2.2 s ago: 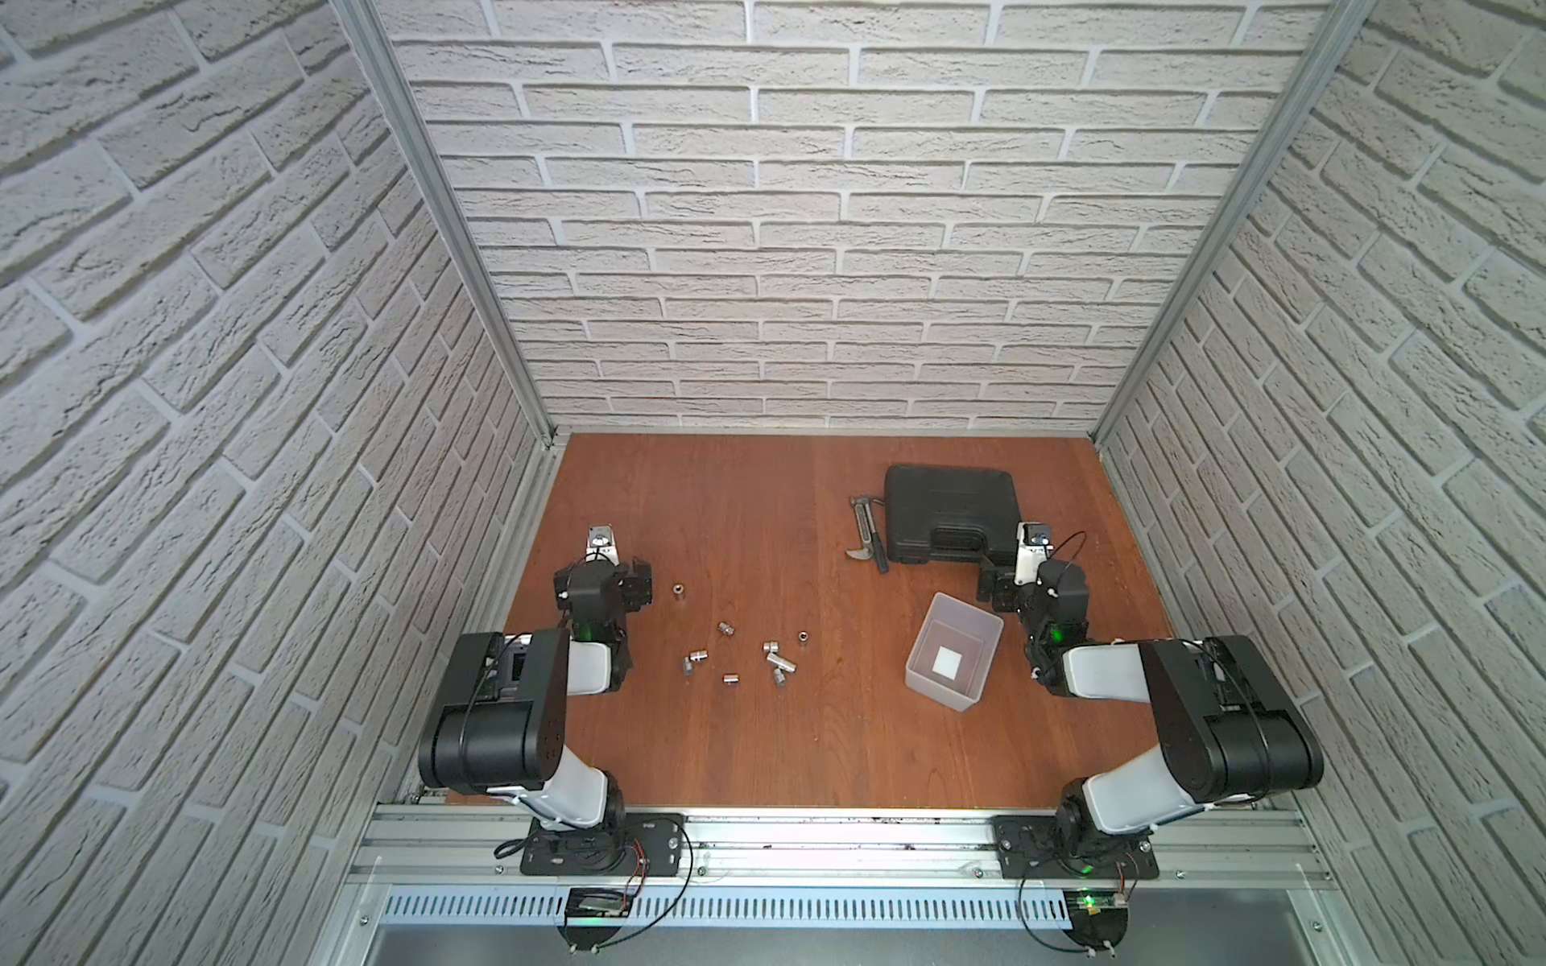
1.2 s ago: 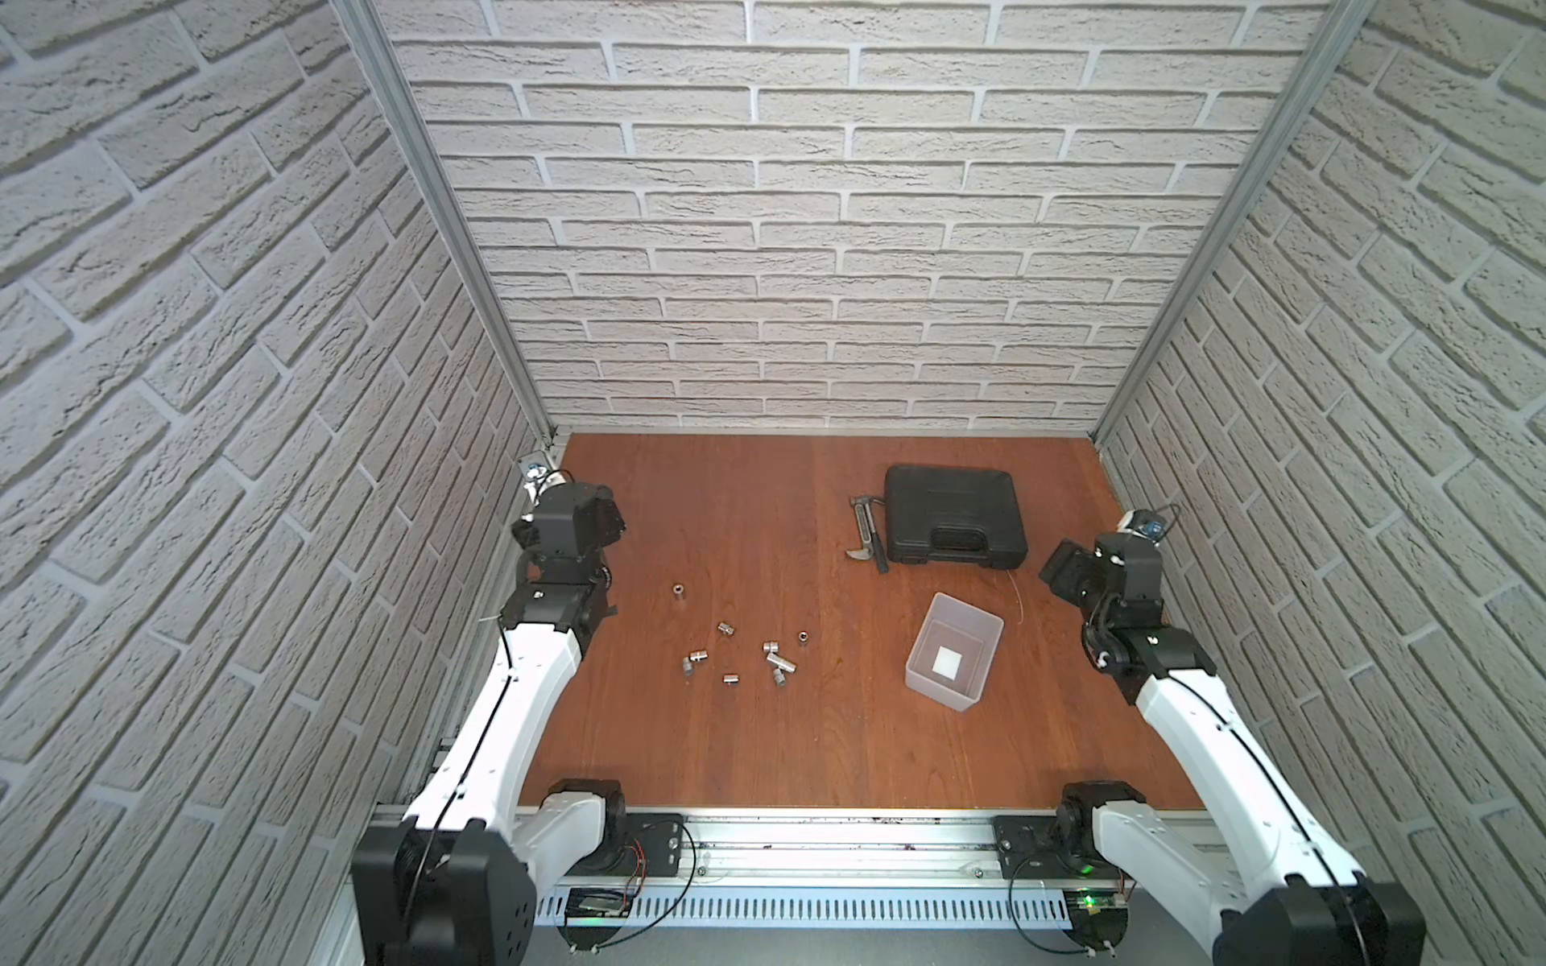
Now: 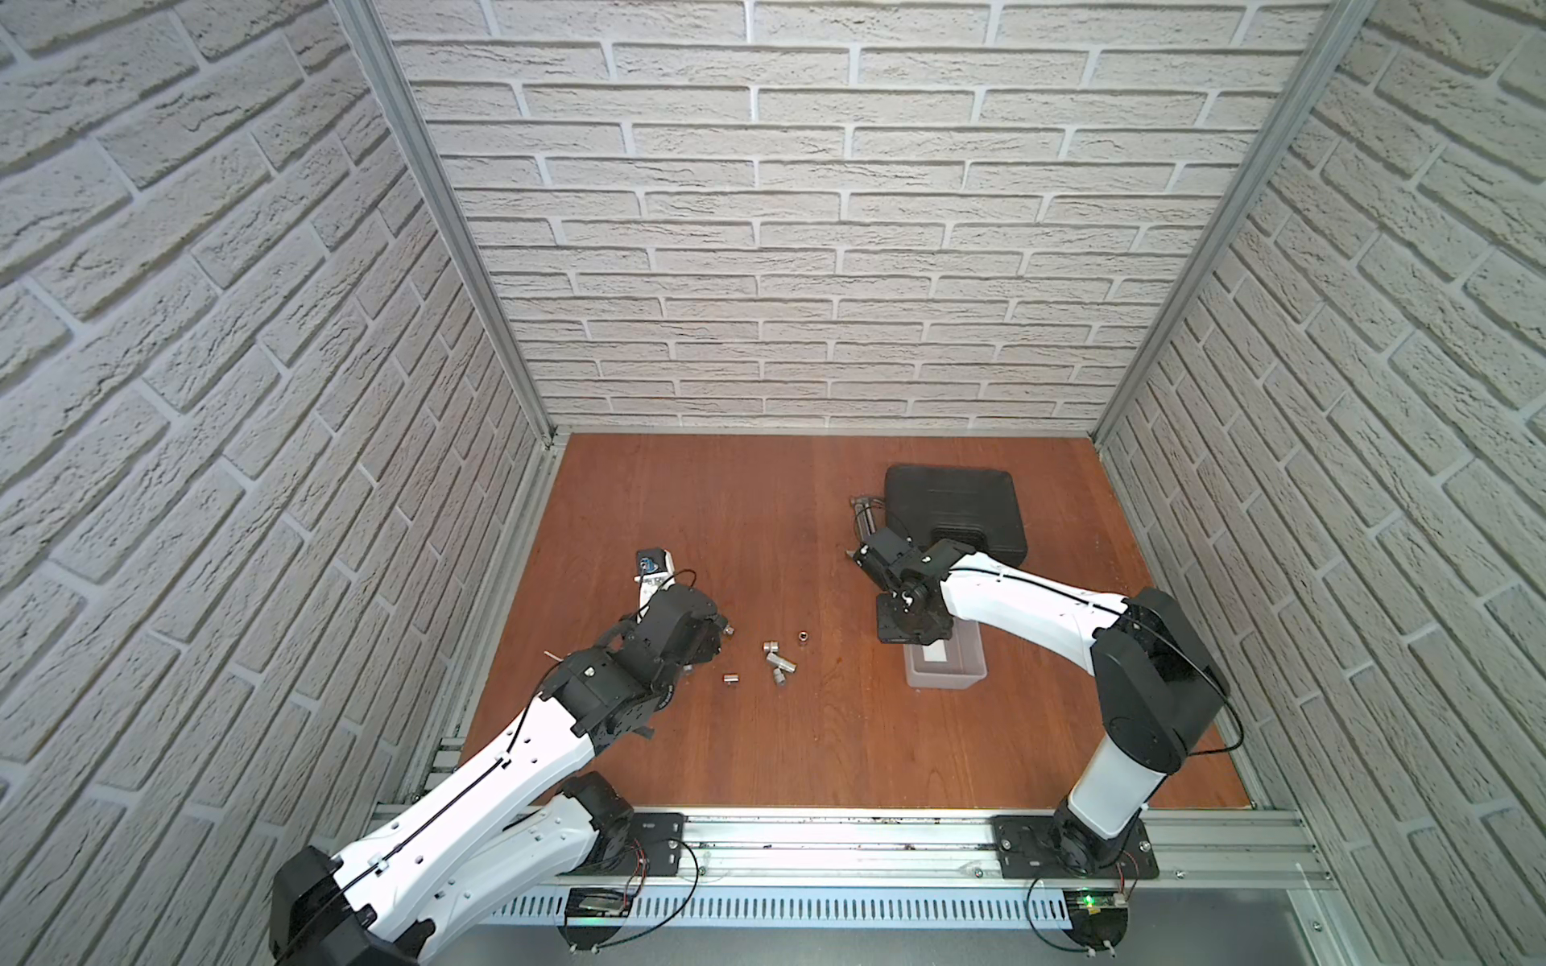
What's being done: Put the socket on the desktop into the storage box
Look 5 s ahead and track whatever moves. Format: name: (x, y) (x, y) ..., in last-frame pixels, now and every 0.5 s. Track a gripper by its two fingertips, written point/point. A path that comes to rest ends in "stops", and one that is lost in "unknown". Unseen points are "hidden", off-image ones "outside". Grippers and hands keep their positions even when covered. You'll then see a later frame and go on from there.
clear plastic storage box: (942, 640) (891, 635) stops
small silver socket: hidden hidden hidden hidden (679, 589) hidden hidden hidden hidden (766, 577) (812, 570)
robot's left gripper: (658, 617)/(706, 608) (655, 618)/(703, 608) (630, 628)/(678, 610) (641, 610)/(678, 592) (657, 577)/(690, 561) (664, 589)/(689, 578) (672, 591)/(688, 584) (678, 589)/(688, 584) (690, 583)/(700, 578) (755, 577)/(763, 573) (805, 567)/(810, 565)
robot's right gripper: (904, 632)/(905, 632) (843, 623)/(846, 623) (820, 626)/(854, 624) (872, 603)/(918, 604) (860, 609)/(891, 611) (856, 619)/(886, 618) (856, 619)/(886, 618) (856, 620)/(885, 619) (846, 617)/(872, 618) (825, 602)/(841, 608) (852, 582)/(862, 591)

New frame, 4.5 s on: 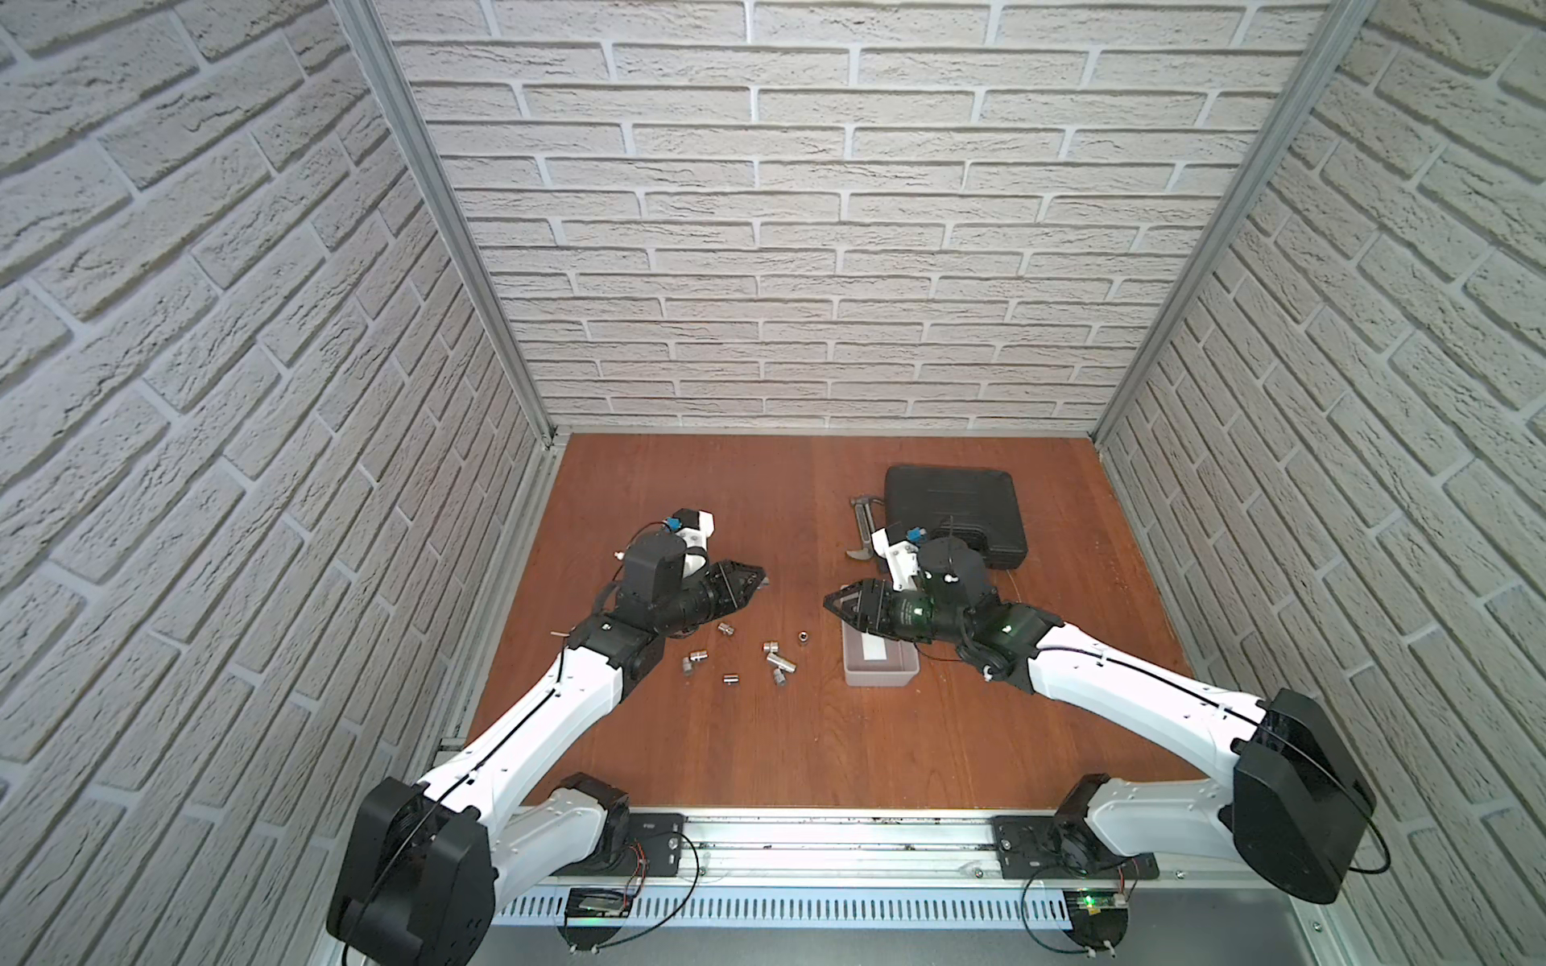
small silver socket: (766, 577) (812, 570) (862, 580) hidden hidden (891, 665) (899, 662) hidden (901, 662) stops
robot's left gripper: (755, 577)/(763, 573) (805, 567)/(810, 565) (854, 579)/(861, 579) (897, 621)/(907, 623) (880, 629)/(890, 631) (862, 610)/(889, 618) (708, 570)/(732, 565) (669, 639)/(693, 630) (678, 643)/(699, 634) stops
robot's right gripper: (825, 602)/(841, 608) (852, 582)/(862, 591) (895, 579)/(907, 590) (932, 604)/(948, 615) (935, 613)/(952, 624) (922, 601)/(940, 609) (811, 637)/(833, 632) (762, 668)/(788, 658) (785, 643)/(807, 637) stops

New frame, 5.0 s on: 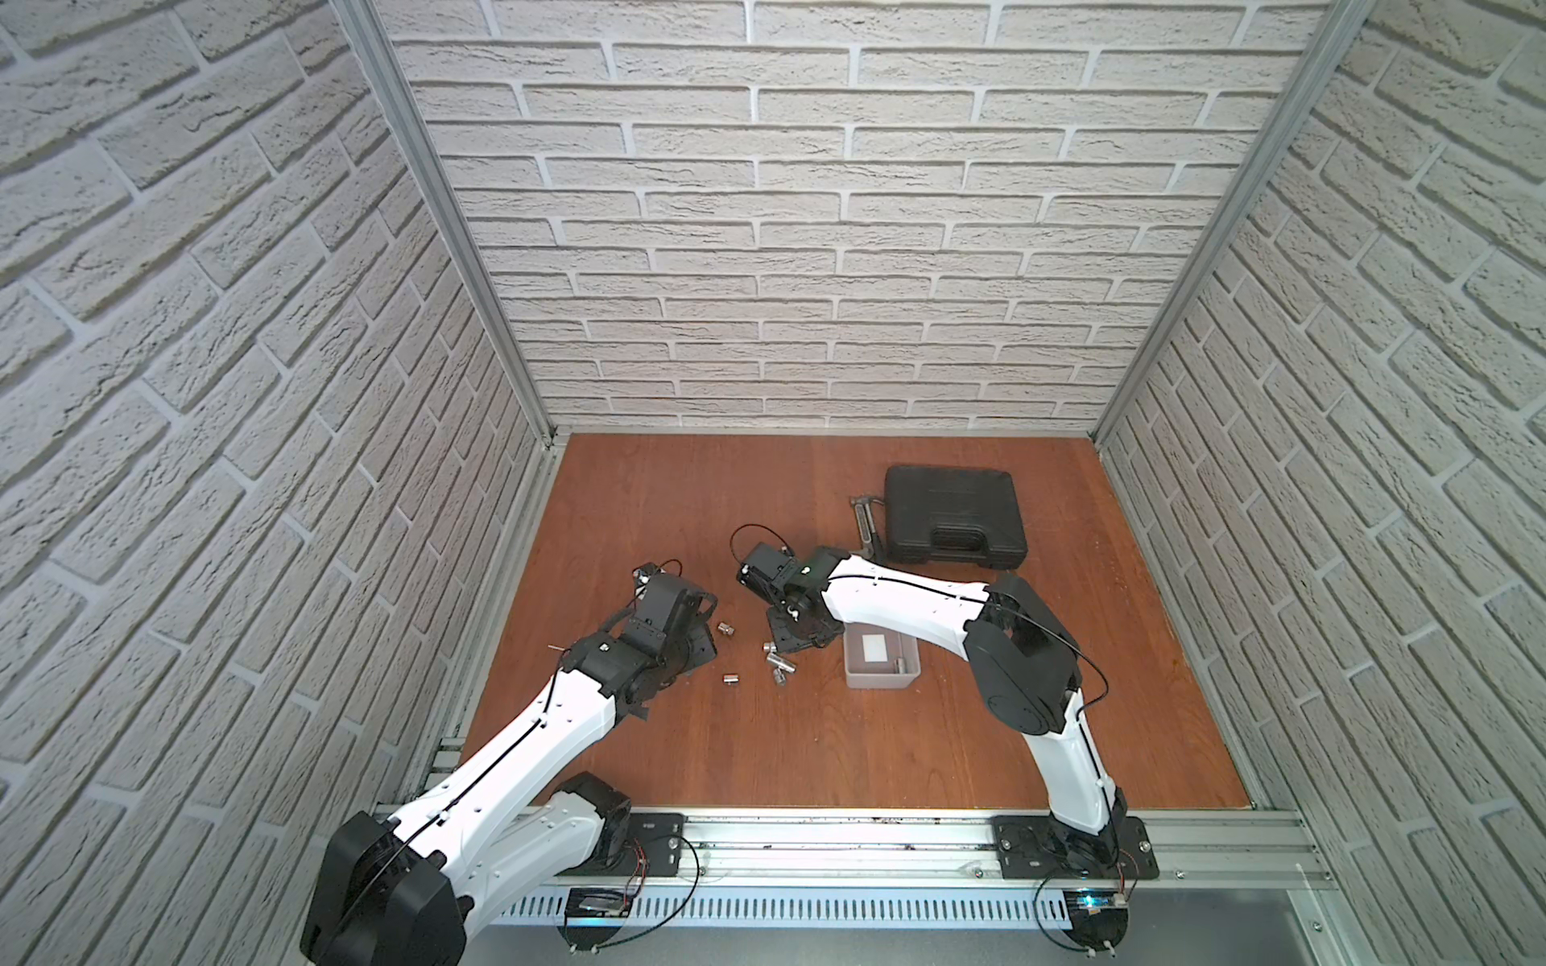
robot's left gripper: (685, 643)/(704, 634) (685, 644)/(704, 635) (685, 644)/(704, 635) (686, 646)/(705, 637) (692, 646)/(730, 631) (713, 623)/(749, 612) (707, 635)/(734, 626) (698, 649)/(720, 641) (690, 661)/(713, 651) (697, 672)/(723, 661) (703, 662)/(728, 651)
robot's right gripper: (793, 637)/(811, 632) (792, 637)/(810, 632) (797, 638)/(810, 633) (796, 636)/(806, 633) (798, 637)/(807, 635) (792, 595)/(802, 593) (783, 598)/(792, 598) (819, 589)/(828, 590) (877, 605)/(886, 607) (900, 613)/(909, 615) (884, 614)/(892, 616)

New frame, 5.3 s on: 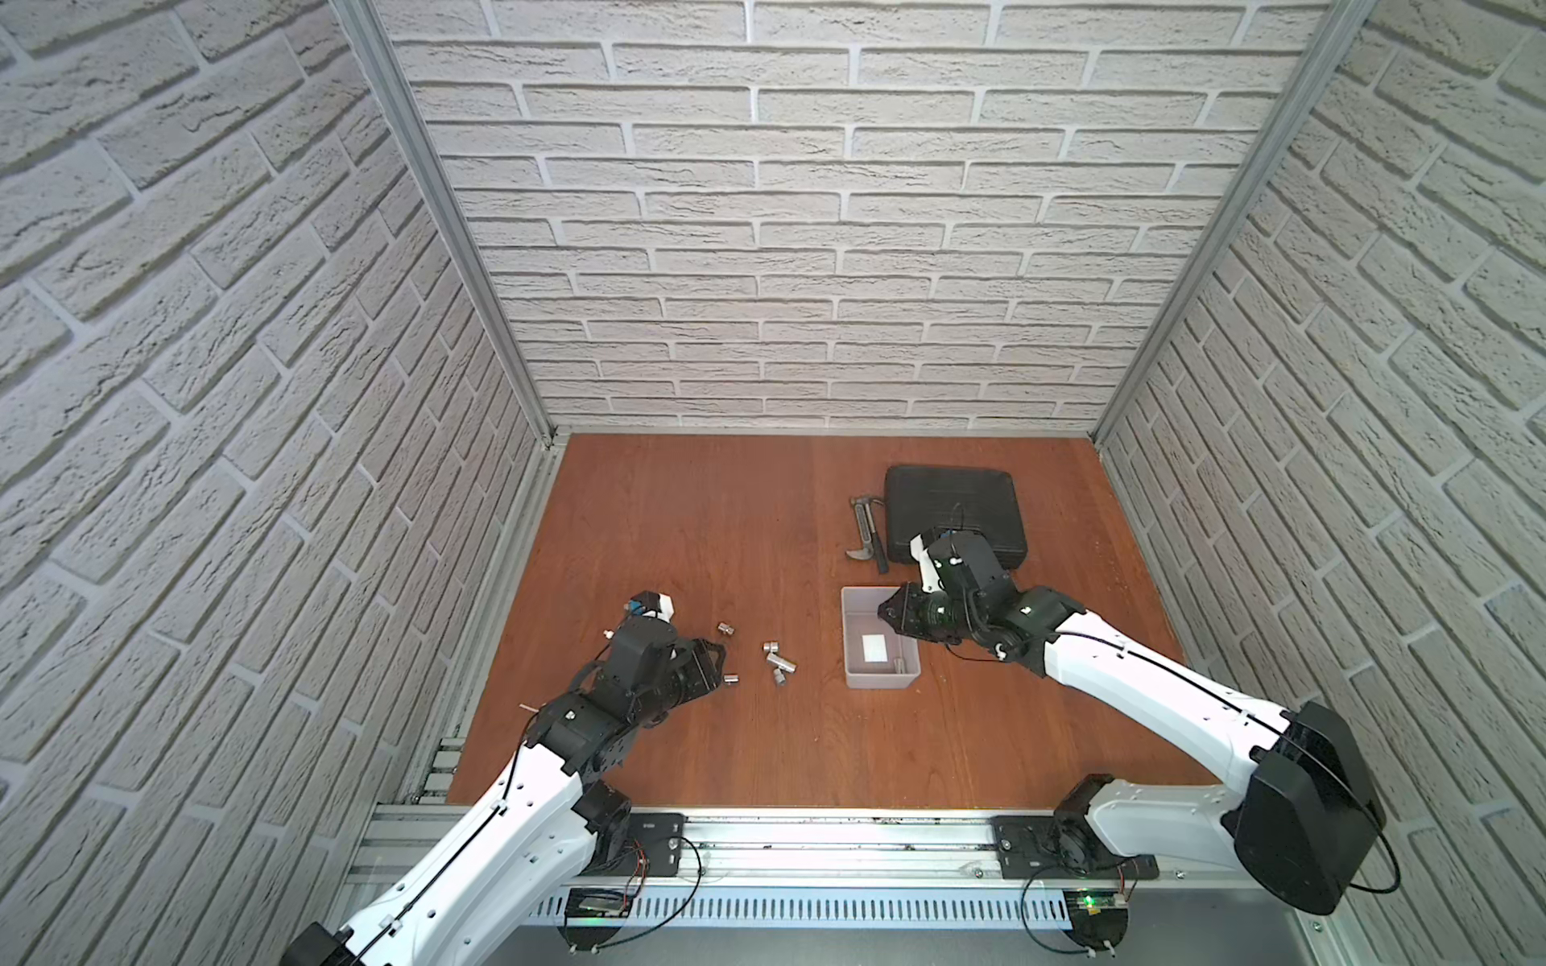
robot's left gripper: (697, 664)/(723, 652) (699, 669)/(725, 658) (697, 659)/(725, 648) (699, 662)/(727, 651) (699, 665)/(729, 653) (729, 653)/(754, 652) (725, 661)/(752, 663) (721, 669)/(749, 671) (720, 679)/(743, 680) (727, 680)/(740, 680) (736, 667)/(749, 667)

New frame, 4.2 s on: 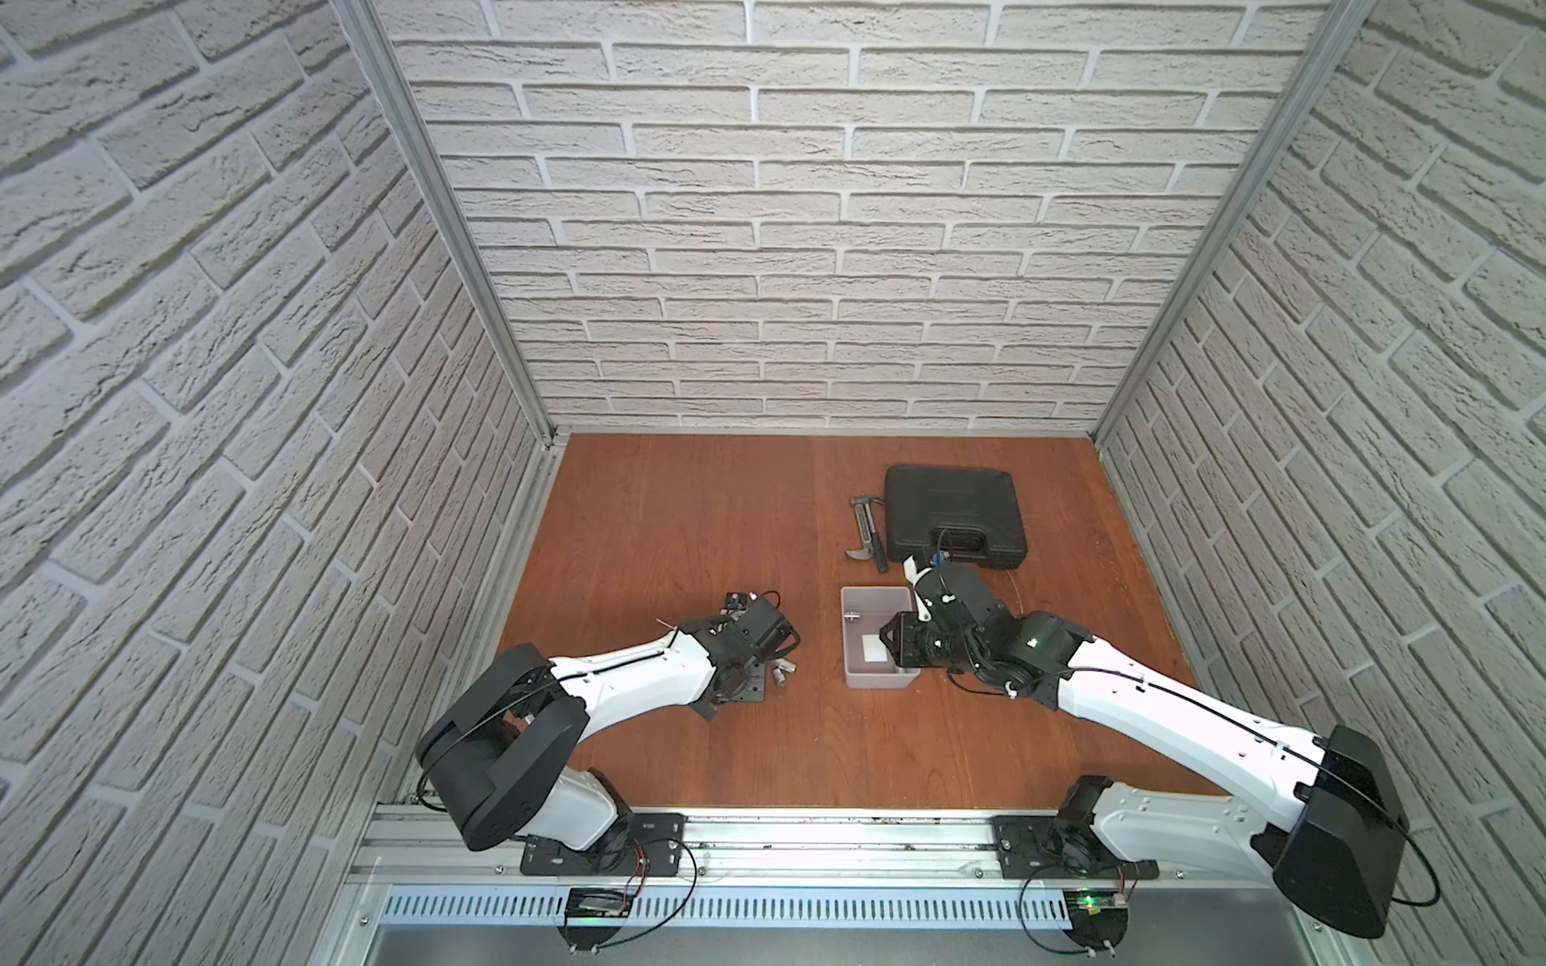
robot's left gripper: (724, 680)/(743, 680) (728, 677)/(741, 677) (748, 657)/(761, 656) (787, 632)/(794, 633) (802, 632)/(808, 634) (828, 621)/(838, 623) (852, 621)/(864, 624) (864, 611)/(877, 613) (868, 619)/(880, 620) stops
robot's right gripper: (881, 635)/(895, 635) (880, 634)/(892, 635) (876, 635)/(888, 635) (875, 634)/(886, 634) (885, 631)/(887, 631) (914, 632)/(914, 632) (933, 636)/(934, 636) stops

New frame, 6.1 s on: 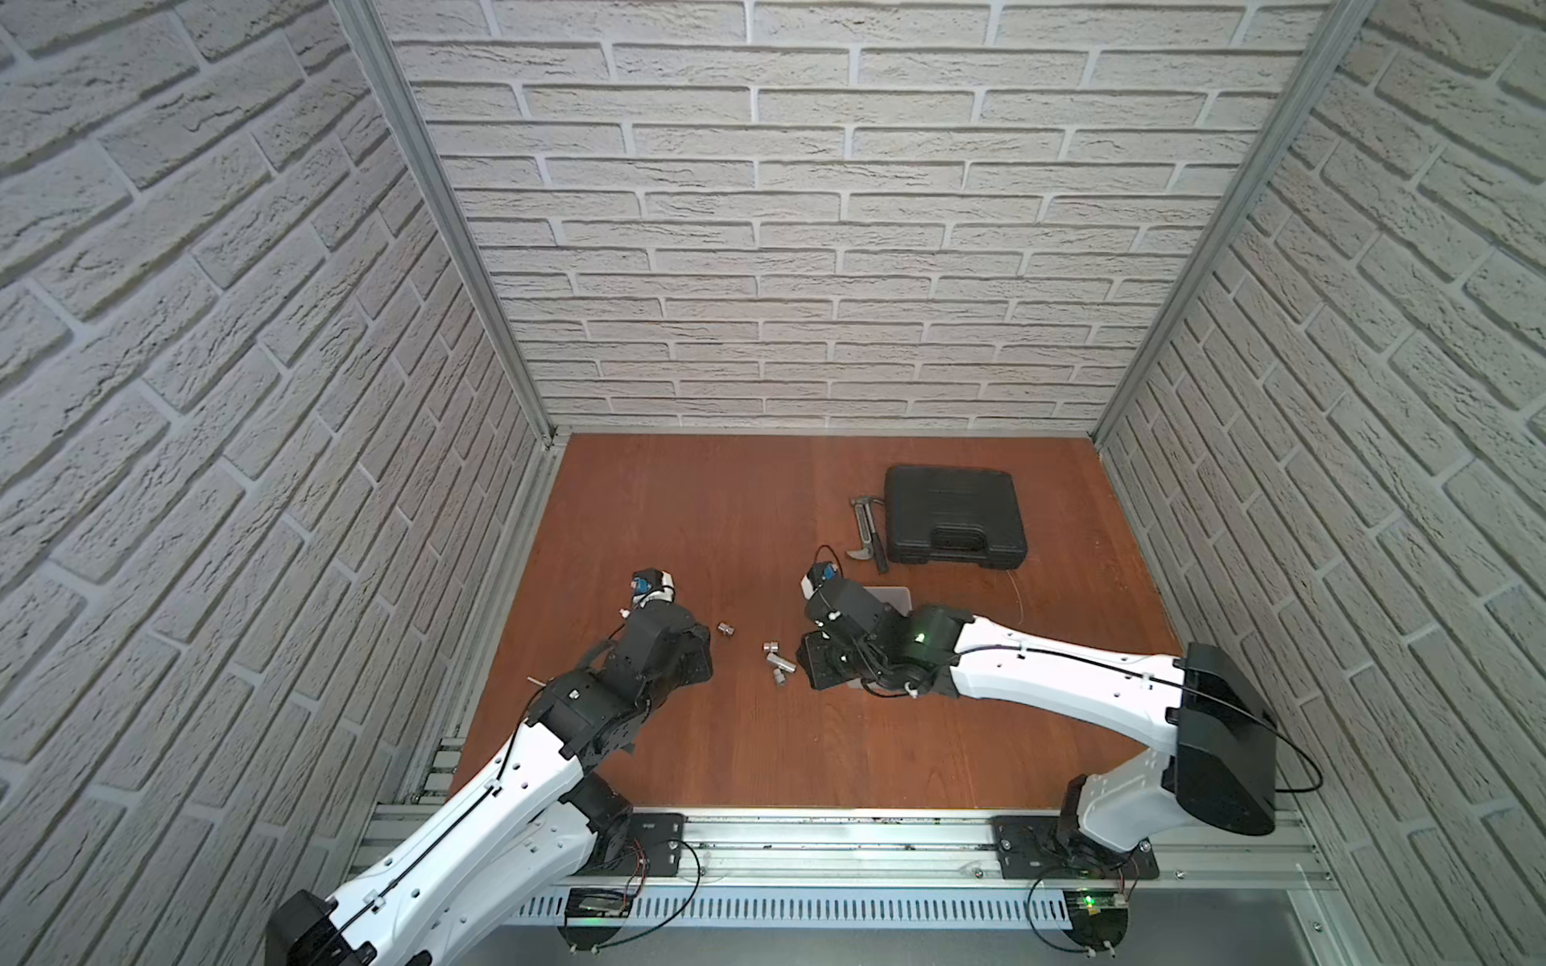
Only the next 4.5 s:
robot's left gripper: (684, 640)/(709, 634) (671, 653)/(697, 644) (666, 664)/(691, 654) (669, 665)/(694, 655) (671, 666)/(696, 656) (675, 663)/(699, 653) (689, 655)/(711, 646) (720, 654)/(738, 649) (737, 660)/(754, 656) (741, 659)/(758, 655)
robot's right gripper: (797, 657)/(815, 652) (753, 644)/(778, 637) (763, 655)/(786, 648) (759, 646)/(780, 641) (759, 640)/(775, 636) (761, 637)/(774, 633) (787, 611)/(800, 610) (851, 627)/(860, 629) (890, 617)/(899, 622) (899, 630)/(909, 635)

